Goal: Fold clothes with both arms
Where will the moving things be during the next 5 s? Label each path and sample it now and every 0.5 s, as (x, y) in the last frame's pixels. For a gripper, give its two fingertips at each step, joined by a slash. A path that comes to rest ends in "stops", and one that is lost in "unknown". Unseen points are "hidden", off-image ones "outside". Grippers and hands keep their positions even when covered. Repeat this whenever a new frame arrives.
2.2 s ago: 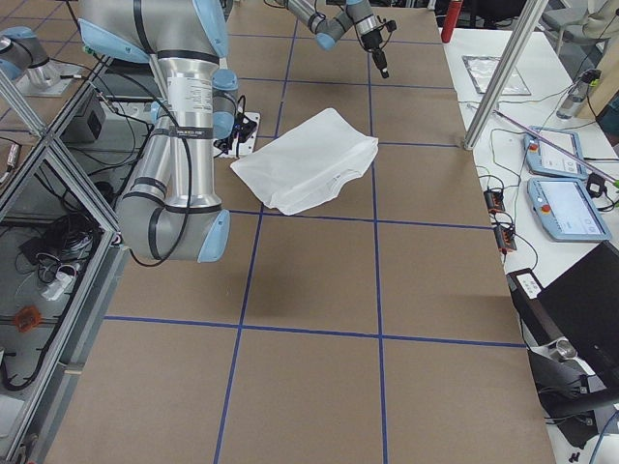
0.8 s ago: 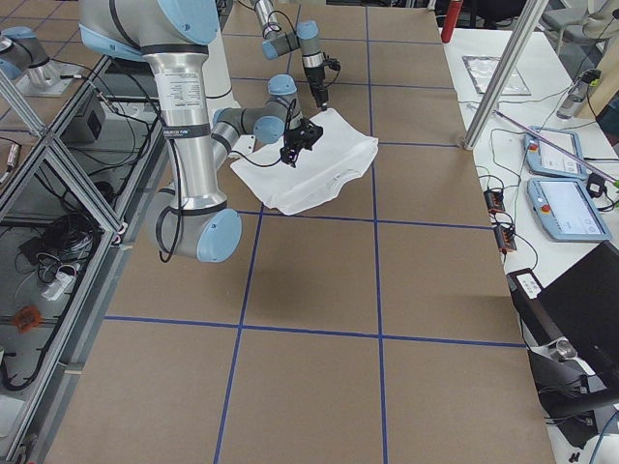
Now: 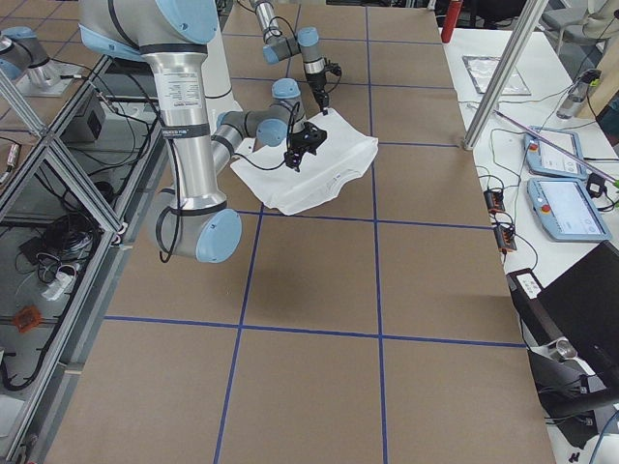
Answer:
white shirt: (309, 161) (326, 152) (344, 143) (357, 136) stops
robot's left gripper: (327, 112)/(329, 113) (362, 99)/(362, 99) (404, 97)/(404, 97) (409, 91)/(412, 93) (396, 87)/(399, 89) stops
robot's right gripper: (314, 156)/(299, 171) (315, 154)/(300, 170) (317, 146)/(302, 162) (314, 135)/(301, 151) (304, 131)/(299, 148) (305, 130)/(310, 144) (302, 139)/(310, 149) (302, 143)/(310, 151) (306, 159)/(314, 167) (303, 155)/(308, 166) (306, 139)/(297, 155)

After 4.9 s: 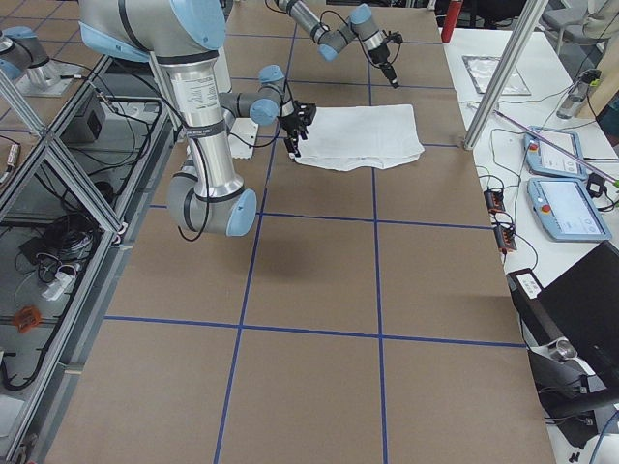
robot's left gripper: (395, 85)/(397, 87) (395, 85)/(397, 87) (394, 83)/(397, 85) (393, 83)/(395, 85) (393, 83)/(395, 85) (390, 81)/(392, 82) (351, 87)/(354, 87) (309, 100)/(314, 101) (292, 106)/(296, 108) (286, 109)/(291, 111) (286, 111)/(287, 112)
robot's right gripper: (305, 141)/(299, 156) (306, 142)/(292, 156) (307, 145)/(292, 158) (306, 150)/(292, 163) (302, 157)/(297, 161) (300, 156)/(300, 157) (297, 156)/(297, 157) (290, 155)/(290, 155) stops

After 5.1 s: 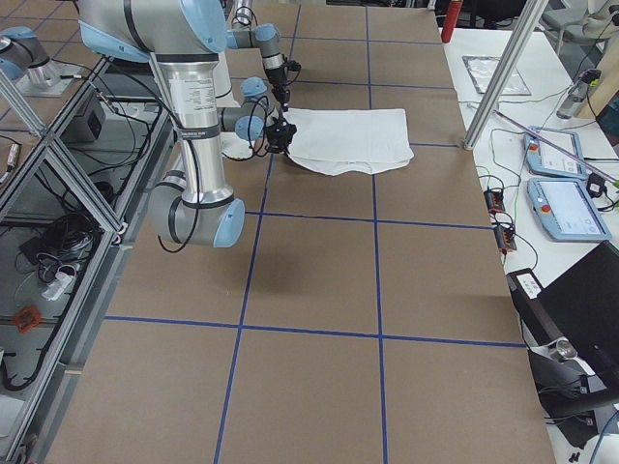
white shirt: (347, 140) (337, 142) (336, 143) (341, 144) (347, 144) (353, 144) (359, 146) (365, 148) stops
robot's left gripper: (286, 111)/(287, 112) (283, 107)/(283, 107) (281, 89)/(281, 89) (309, 87)/(310, 87) (347, 92)/(348, 92) (368, 98)/(368, 98) (379, 103)/(379, 103) (394, 101)/(398, 102) (393, 94)/(399, 97) (387, 69)/(387, 73) (375, 29)/(371, 34)
robot's right gripper: (288, 155)/(287, 156) (278, 151)/(277, 151) (277, 135)/(276, 136) (306, 133)/(305, 133) (336, 140)/(335, 141) (360, 150)/(359, 151) (377, 159)/(376, 160) (399, 161)/(395, 166) (414, 167)/(403, 183) (409, 201)/(402, 223) (387, 249)/(388, 277)

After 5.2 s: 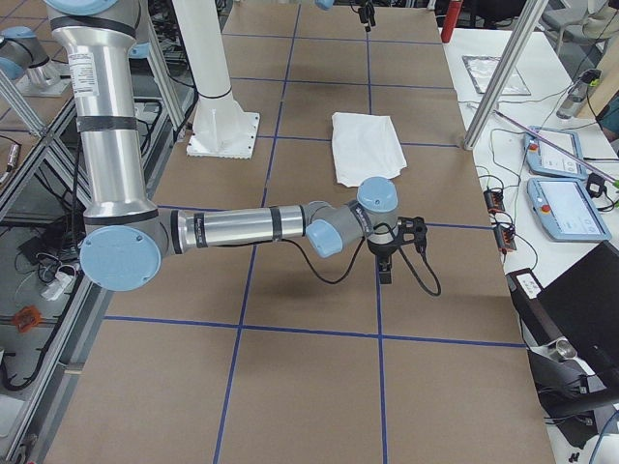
robot's left gripper: (368, 18)/(363, 24) outside outside outside outside stops
robot's right gripper: (382, 259)/(385, 288) (375, 267)/(380, 299) (368, 279)/(374, 311) (352, 295)/(354, 329) (348, 293)/(348, 327) (335, 301)/(338, 335) (329, 305)/(332, 339) (328, 306)/(330, 340) (329, 298)/(331, 332) (330, 293)/(333, 327) (327, 291)/(330, 325)

